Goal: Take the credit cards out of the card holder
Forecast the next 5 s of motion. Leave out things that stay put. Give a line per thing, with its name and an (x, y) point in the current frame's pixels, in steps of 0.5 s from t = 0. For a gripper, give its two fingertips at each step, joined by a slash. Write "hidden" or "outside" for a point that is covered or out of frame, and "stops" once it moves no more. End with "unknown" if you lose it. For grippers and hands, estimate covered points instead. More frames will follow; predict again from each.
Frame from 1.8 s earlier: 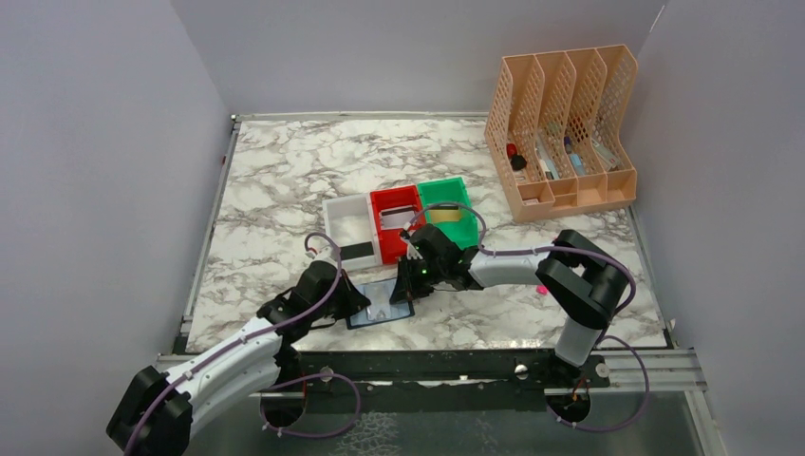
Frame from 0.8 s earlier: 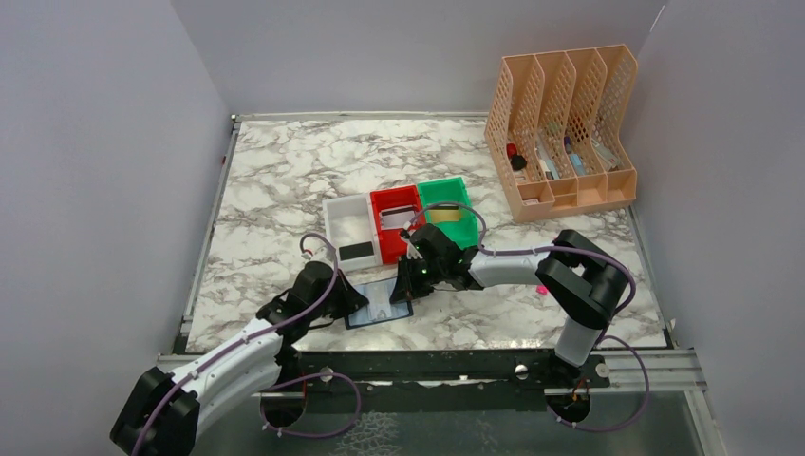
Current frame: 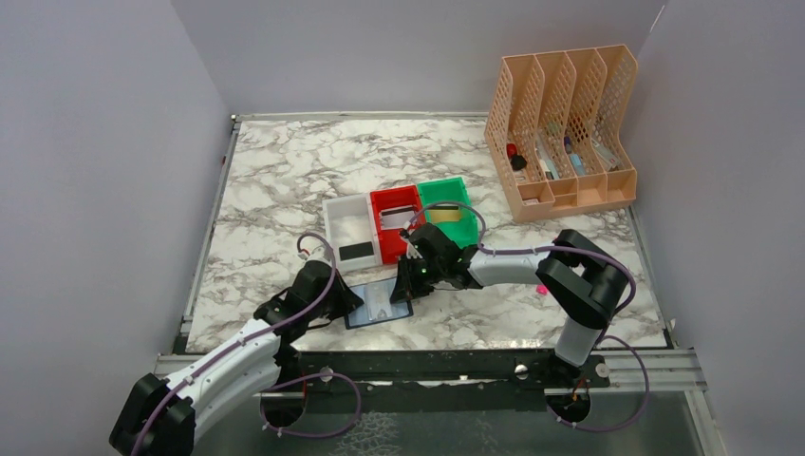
robot's left gripper: (361, 300)/(361, 300) (361, 299)/(361, 299) (364, 298)/(364, 298) (366, 299)/(366, 299) (360, 298)/(368, 295) (358, 288)/(368, 283) (362, 299)/(369, 296) (367, 302)/(367, 302) (361, 302)/(361, 302) (357, 302)/(357, 302) (371, 300)/(371, 300)

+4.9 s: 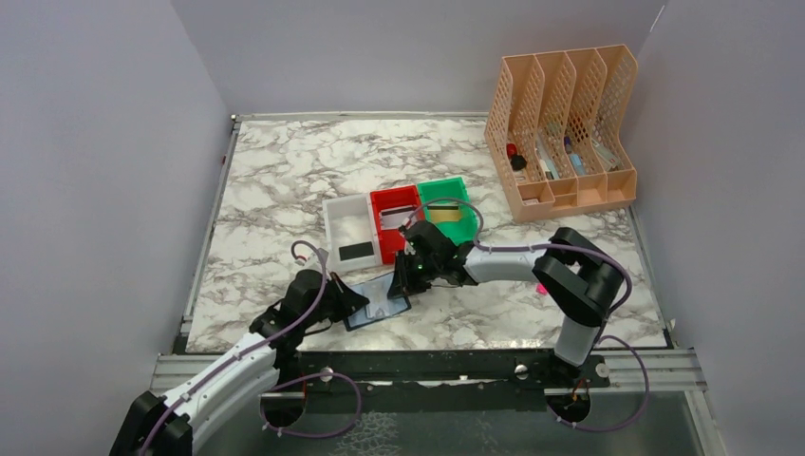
dark blue card holder: (376, 302) (391, 300) stops
silver credit card: (376, 302) (387, 301) (384, 301) (379, 300) (374, 297) (370, 295) (370, 296) (374, 295) (375, 293) (370, 271) (384, 265)
robot's left gripper: (368, 300)/(368, 300) (381, 300)/(381, 300) (377, 298)/(377, 298) (371, 297)/(371, 297) (363, 292)/(363, 292) (360, 287)/(360, 287) (363, 294)/(363, 294) (370, 294)/(370, 294) (371, 295)/(371, 295) (365, 271)/(365, 271) (386, 264)/(386, 264)
robot's right gripper: (391, 294)/(395, 294) (412, 289)/(417, 289) (397, 298)/(402, 296) (394, 294)/(399, 293) (392, 295)/(398, 294) (388, 296)/(395, 294) (378, 308)/(387, 307) (380, 309)/(385, 309) (382, 306)/(387, 306) (406, 287)/(415, 285) (418, 263)/(439, 260)

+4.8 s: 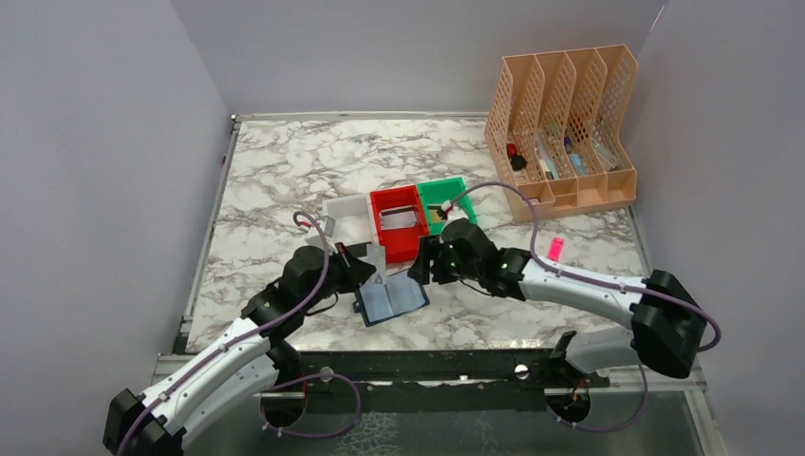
silver credit card: (376, 265) (398, 265) (404, 262) (408, 263) (412, 264) (414, 268) (423, 255) (425, 231) (405, 220) (394, 219) hidden
robot's left gripper: (375, 267)/(375, 267) (395, 266)/(395, 266) (401, 264)/(401, 264) (404, 267)/(404, 267) (408, 267)/(408, 267) (400, 266)/(408, 268) (374, 255)/(398, 255) (331, 263)/(363, 255) (316, 267)/(349, 256) (312, 268)/(345, 256) (310, 266)/(342, 254)
robot's right gripper: (410, 271)/(430, 268) (419, 264)/(433, 261) (413, 271)/(418, 270) (417, 267)/(418, 266) (418, 270)/(419, 270) (421, 272)/(421, 272) (430, 263)/(430, 263) (432, 234)/(432, 234) (408, 231)/(408, 231) (405, 216)/(405, 216) (403, 212)/(403, 212)

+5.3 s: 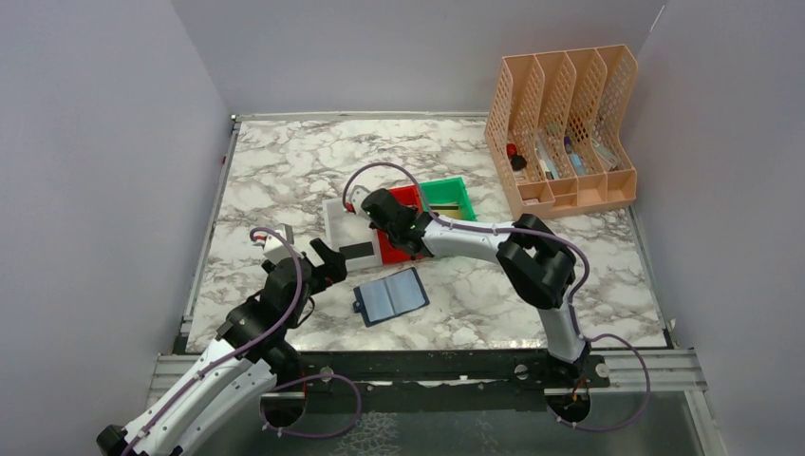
robot's left gripper: (310, 267)/(342, 255) (310, 267)/(342, 255) (313, 269)/(345, 257) (349, 268)/(377, 265) (377, 288)/(392, 288) (378, 297)/(387, 297) (378, 297)/(383, 296) (376, 295)/(378, 295) stops
robot's right gripper: (403, 211)/(403, 211) (401, 220)/(403, 215) (392, 219)/(401, 208) (411, 276)/(423, 269) (409, 294)/(420, 291) (409, 300)/(412, 299) (395, 302)/(399, 301) (389, 299)/(396, 298) (389, 297)/(389, 297) (398, 292)/(399, 292) (412, 294)/(420, 293)

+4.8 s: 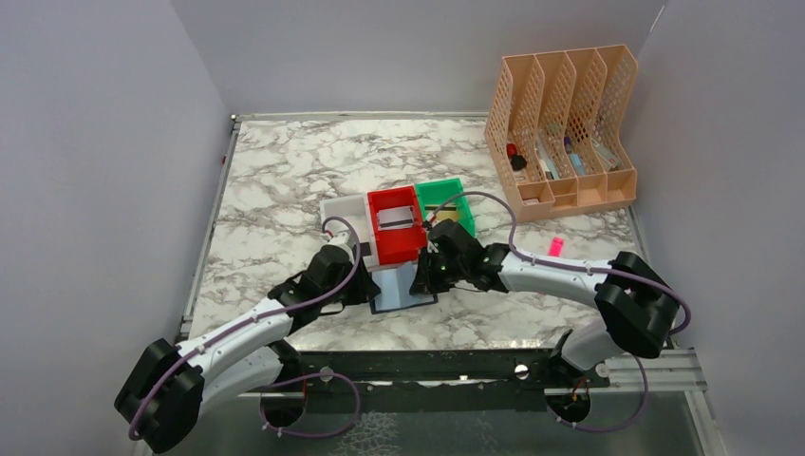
dark blue card holder: (402, 290) (402, 291) (399, 292) (395, 292) (391, 293) (387, 293) stops
robot's left gripper: (372, 290)/(380, 289) (374, 292)/(382, 292) (375, 293)/(383, 293) (378, 292)/(384, 291) (368, 292)/(378, 292) (370, 295)/(372, 295) (371, 297)/(372, 297) (360, 296)/(367, 295) (350, 281)/(362, 279) (364, 293)/(372, 292) (366, 294)/(369, 294)
robot's right gripper: (411, 292)/(413, 291) (415, 286)/(423, 285) (403, 289)/(407, 288) (394, 288)/(401, 286) (404, 298)/(415, 296) (392, 297)/(403, 296) (370, 286)/(379, 286) (370, 290)/(379, 289) (380, 297)/(388, 297) stops

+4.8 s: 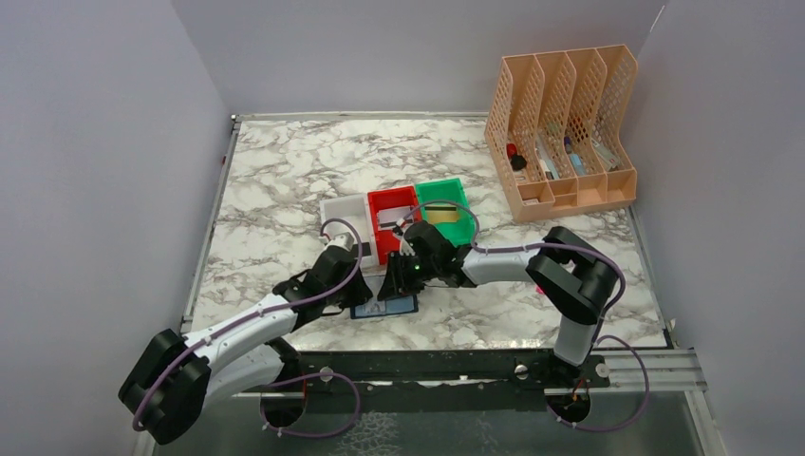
silver credit card: (372, 297) (372, 298) (372, 299) (373, 299) (376, 300) (380, 301) (381, 301) (385, 301) (386, 301) (385, 300) (403, 293)
robot's right gripper: (379, 298)/(385, 298) (378, 301)/(382, 301) (380, 303)/(382, 304) (379, 299)/(382, 300) (380, 299)/(380, 299) (386, 303)/(386, 303) (386, 303)/(386, 303) (389, 303)/(389, 303) (394, 303)/(395, 304) (389, 300)/(390, 301) (406, 293)/(406, 293)

